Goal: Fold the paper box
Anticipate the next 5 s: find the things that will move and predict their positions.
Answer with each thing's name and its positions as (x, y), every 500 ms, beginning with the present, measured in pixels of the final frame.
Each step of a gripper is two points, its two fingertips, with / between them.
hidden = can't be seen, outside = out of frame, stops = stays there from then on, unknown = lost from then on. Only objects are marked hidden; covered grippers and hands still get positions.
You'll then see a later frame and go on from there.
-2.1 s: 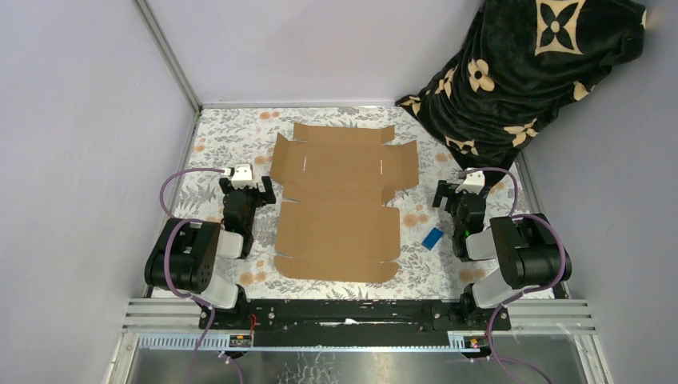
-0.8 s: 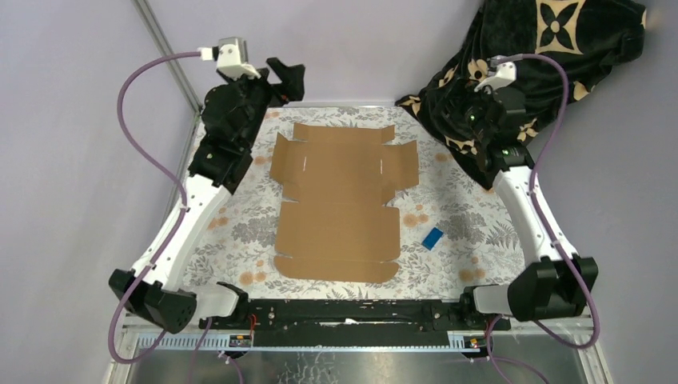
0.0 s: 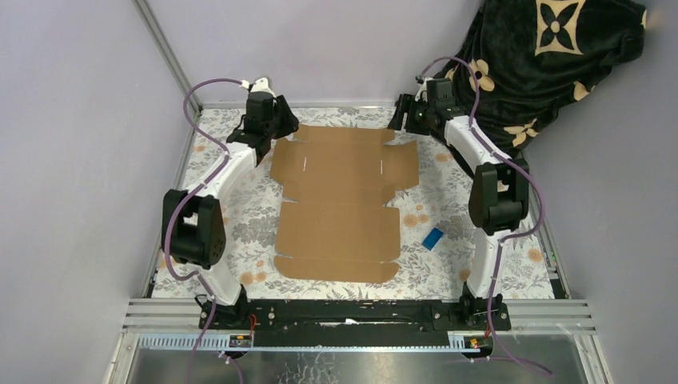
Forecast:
brown cardboard box: (341, 202) (341, 202) (341, 202) (341, 202) (342, 202) (341, 203) (339, 203) (337, 201) (334, 205) (333, 210) (331, 216)
robot's left gripper: (286, 123)/(297, 119) (287, 123)/(305, 118) (287, 120)/(304, 116) (288, 127)/(304, 124) (291, 130)/(305, 127) (297, 128)/(300, 128) (297, 129)/(299, 128) (284, 111)/(296, 109) (271, 97)/(284, 94) (298, 91)/(313, 90) (318, 111)/(330, 117)
robot's right gripper: (389, 126)/(406, 129) (383, 121)/(399, 124) (381, 128)/(396, 131) (381, 129)/(394, 132) (383, 131)/(390, 132) (385, 135)/(388, 135) (387, 138)/(388, 138) (386, 131)/(386, 131) (385, 138)/(385, 138) (382, 145)/(382, 145) (380, 142)/(380, 142)

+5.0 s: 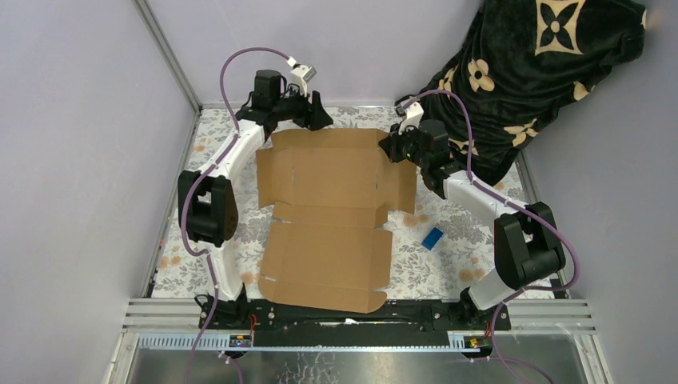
brown cardboard box: (331, 216) (329, 215) (328, 214) (345, 215) (366, 209) (356, 195) (353, 191) (357, 195) (359, 197) (361, 199) (364, 202)
small blue block: (432, 238) (432, 238) (432, 238) (447, 230) (471, 217) hidden hidden hidden hidden (489, 208) hidden
robot's left gripper: (319, 112)/(330, 118) (321, 121)/(330, 128) (321, 127)/(326, 130) (323, 133)/(325, 134) (318, 143)/(318, 143) (307, 136)/(307, 136) (311, 131)/(311, 131) (320, 142)/(320, 142) (322, 149)/(322, 150) (324, 155)/(324, 156) (327, 158)/(328, 158)
robot's right gripper: (380, 142)/(380, 142) (374, 138)/(374, 138) (372, 137)/(372, 137) (372, 138)/(373, 138) (369, 135)/(384, 129) (387, 134)/(400, 132) (382, 187)/(387, 187) (375, 194)/(379, 195) (374, 194)/(377, 195) (396, 145)/(399, 148) (395, 124)/(397, 128)

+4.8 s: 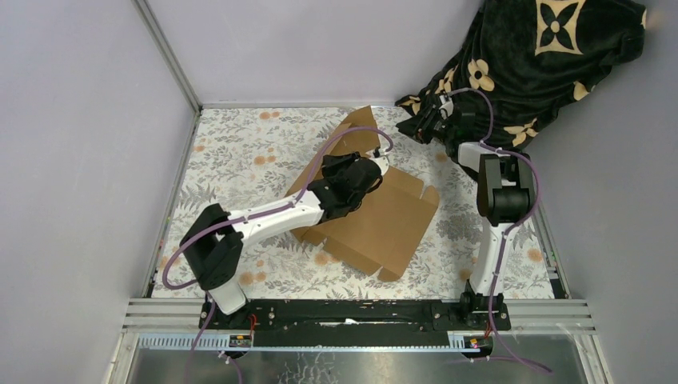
robot's left gripper: (326, 158)/(327, 158) (330, 159)/(330, 159) (337, 163)/(337, 163) (340, 166)/(340, 166) stops
robot's right gripper: (397, 125)/(399, 129) (393, 120)/(395, 124) (393, 118)/(394, 122) (383, 118)/(384, 122) (379, 137)/(380, 140) (379, 140)/(379, 143) (379, 145)/(379, 148) (373, 151)/(373, 154) (369, 153)/(370, 154) stops

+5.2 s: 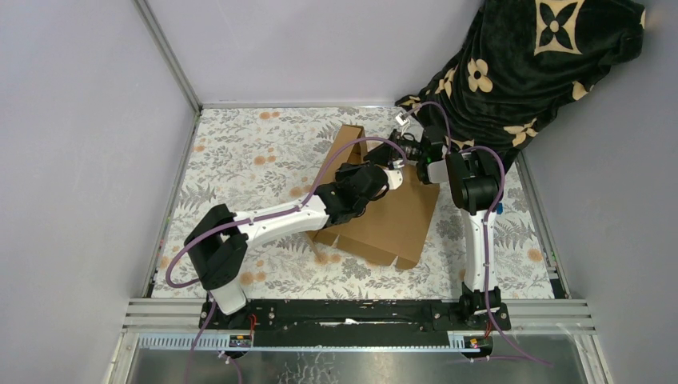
brown cardboard box: (373, 200) (372, 200) (369, 197) (364, 195) (358, 198) (350, 205) (349, 209) (350, 210) (347, 206) (335, 198) (341, 202)
robot's left gripper: (345, 166)/(345, 167) (344, 167)/(344, 167) (342, 166)/(343, 166) (343, 166)/(343, 167) (339, 165)/(340, 166) (333, 165)/(334, 167) (333, 173)/(335, 174) (335, 174)/(336, 176) (337, 174)/(338, 176) (337, 176)/(338, 178) (330, 165)/(333, 168)
robot's right gripper: (364, 158)/(367, 154) (362, 154)/(366, 148) (358, 148)/(360, 141) (349, 153)/(350, 149) (346, 151)/(347, 151) (358, 157)/(358, 156) (361, 164)/(363, 162) (357, 160)/(361, 157) (351, 153)/(352, 152) (356, 146)/(356, 146) (362, 148)/(362, 148)

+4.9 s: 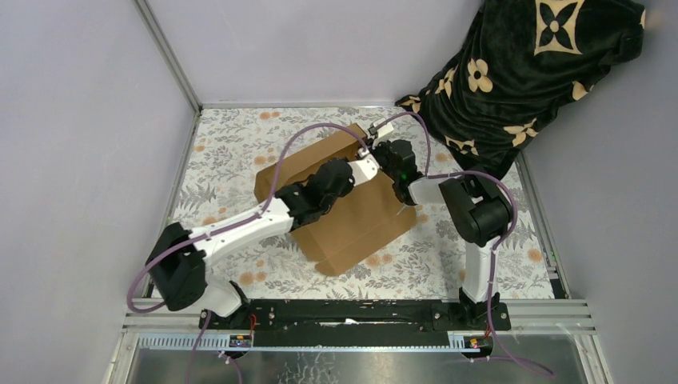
brown cardboard box: (338, 199) (345, 208) (347, 211) (351, 214) (354, 215) (355, 215) (356, 213) (359, 211) (358, 208) (354, 208) (362, 221)
robot's left gripper: (332, 170)/(334, 173) (315, 124)/(321, 128) (304, 128)/(309, 130) (327, 153)/(331, 155) (331, 158)/(335, 160) (332, 158)/(337, 159) (335, 155)/(339, 157) (341, 155)/(345, 157) (337, 153)/(342, 154) (299, 129)/(307, 130) (272, 158)/(285, 157)
robot's right gripper: (360, 147)/(360, 147) (367, 152)/(368, 152) (368, 160)/(368, 160) (363, 165)/(365, 164) (361, 163)/(365, 160) (362, 161)/(365, 159) (366, 157)/(367, 157) (367, 155)/(368, 155) (368, 156)/(368, 156) (379, 151)/(379, 151) (389, 168)/(389, 168)

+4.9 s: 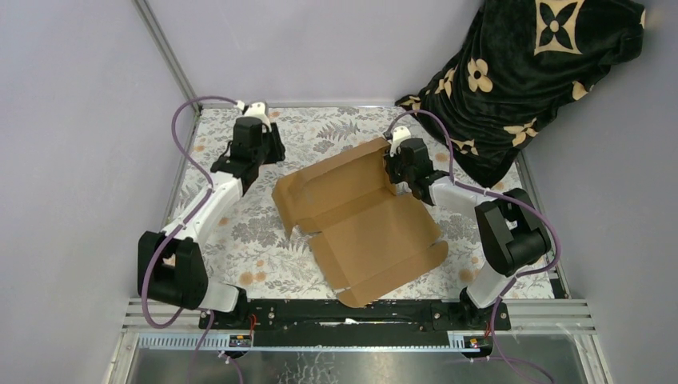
brown cardboard box: (361, 221) (362, 221) (364, 219) (361, 216) (369, 215) (354, 207) (348, 206) (353, 213) (358, 214) stops
robot's left gripper: (274, 148)/(284, 146) (273, 170)/(281, 168) (266, 187)/(286, 181) (273, 183)/(285, 181) (285, 186)/(296, 185) (299, 189)/(309, 188) (277, 168)/(293, 167) (243, 169)/(263, 163) (259, 181)/(278, 177) (276, 177)/(292, 176) (285, 183)/(300, 184)

